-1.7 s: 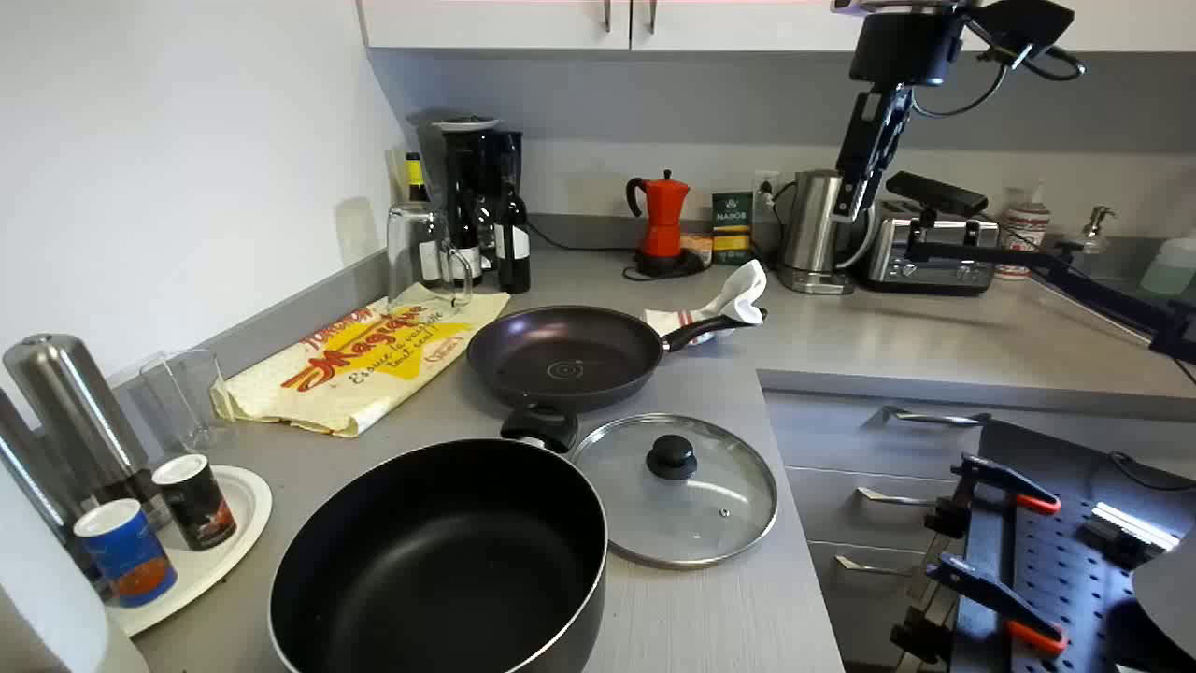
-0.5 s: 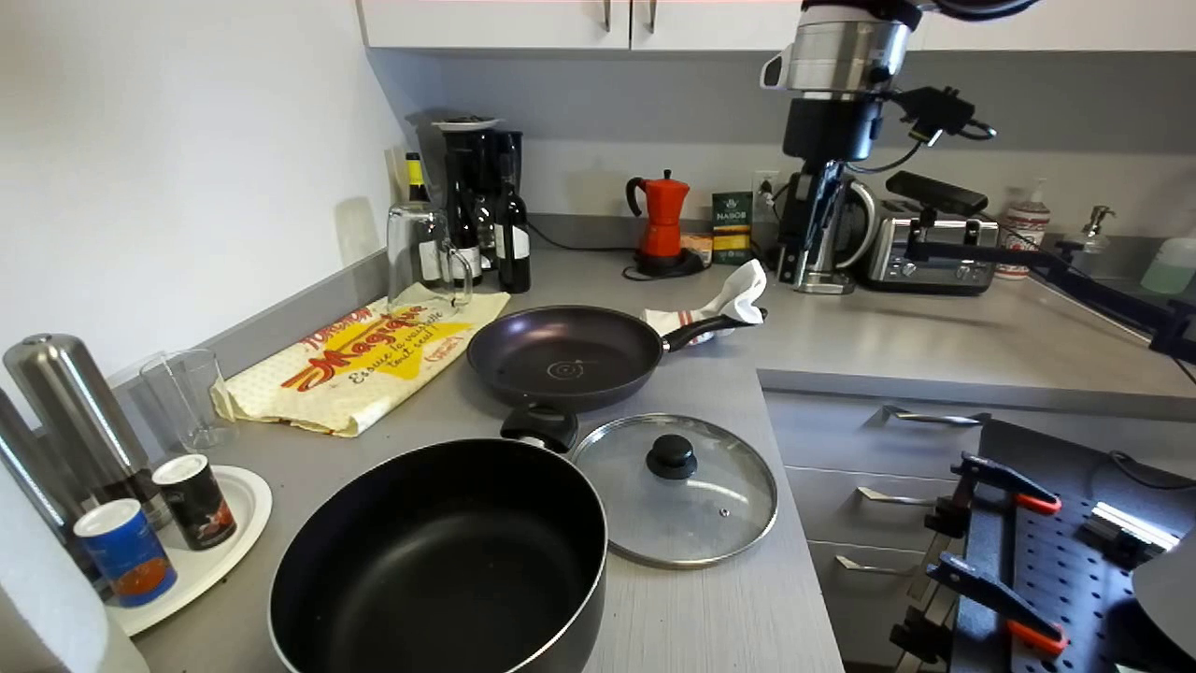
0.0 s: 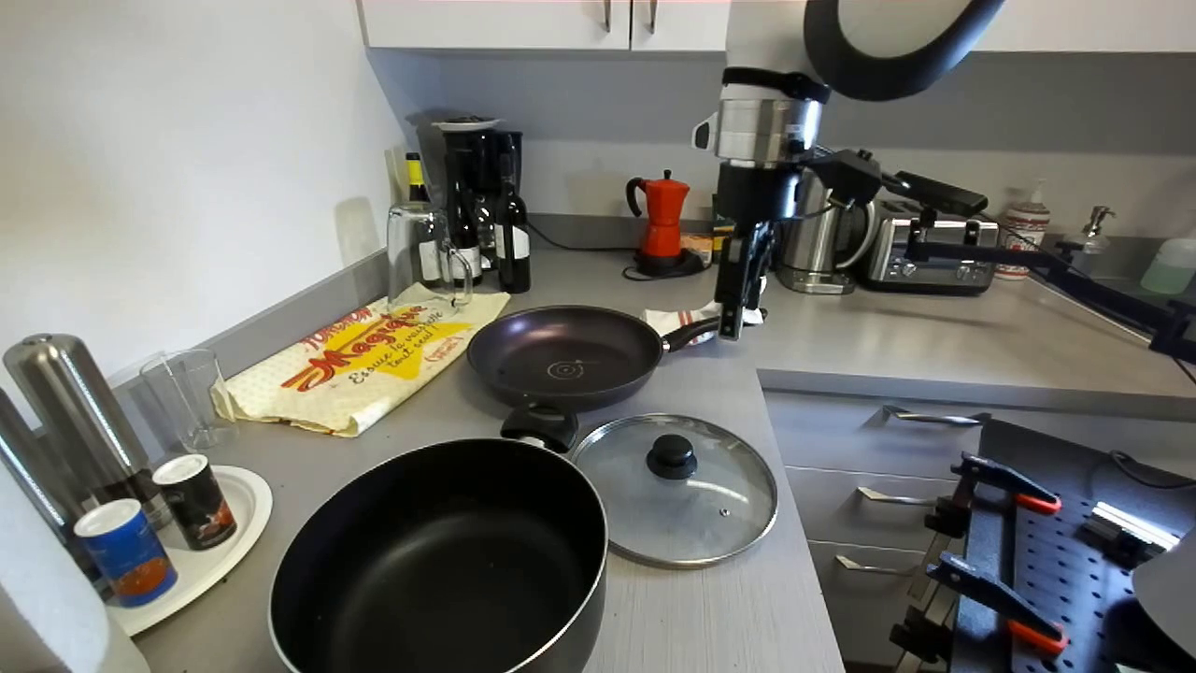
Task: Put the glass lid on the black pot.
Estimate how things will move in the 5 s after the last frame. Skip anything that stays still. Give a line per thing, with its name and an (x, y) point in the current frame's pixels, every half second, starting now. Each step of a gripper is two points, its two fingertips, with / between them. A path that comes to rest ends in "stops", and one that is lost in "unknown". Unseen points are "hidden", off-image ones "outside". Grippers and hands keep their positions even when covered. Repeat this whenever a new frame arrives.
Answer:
glass lid with black knob: (673, 488) (673, 488) (673, 488) (673, 488) (673, 488) (679, 482) (688, 474) (696, 466) (713, 429) (710, 395) (682, 378)
gripper: (745, 309)/(727, 338) (695, 351)/(676, 384) (670, 405)/(652, 442) (670, 428)/(653, 468) (676, 434)/(660, 475) (674, 452)/(666, 475) (675, 450)/(666, 473) (696, 428)/(689, 450) (716, 391)/(710, 413) (718, 350)/(714, 372) (685, 332)/(683, 356)

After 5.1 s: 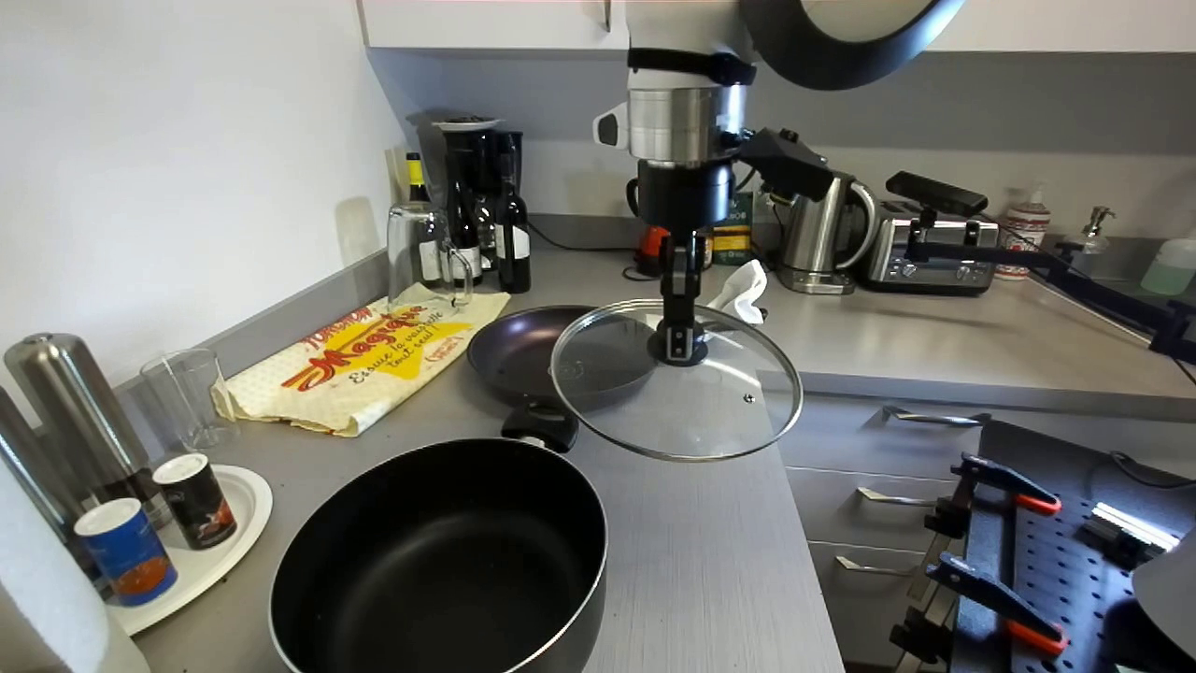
glass lid with black knob: (676, 378) (631, 396) (591, 416) (547, 441) (489, 488) (460, 522) (442, 542) (435, 552) (434, 556) stops
gripper: (678, 331)/(676, 356) (632, 346)/(631, 375) (608, 362)/(609, 393) (547, 378)/(546, 413) (496, 417)/(493, 457) (466, 447)/(460, 490) (452, 465)/(445, 511) (445, 467)/(438, 513) (447, 468)/(437, 512) (449, 478)/(439, 523) (450, 483)/(439, 528)

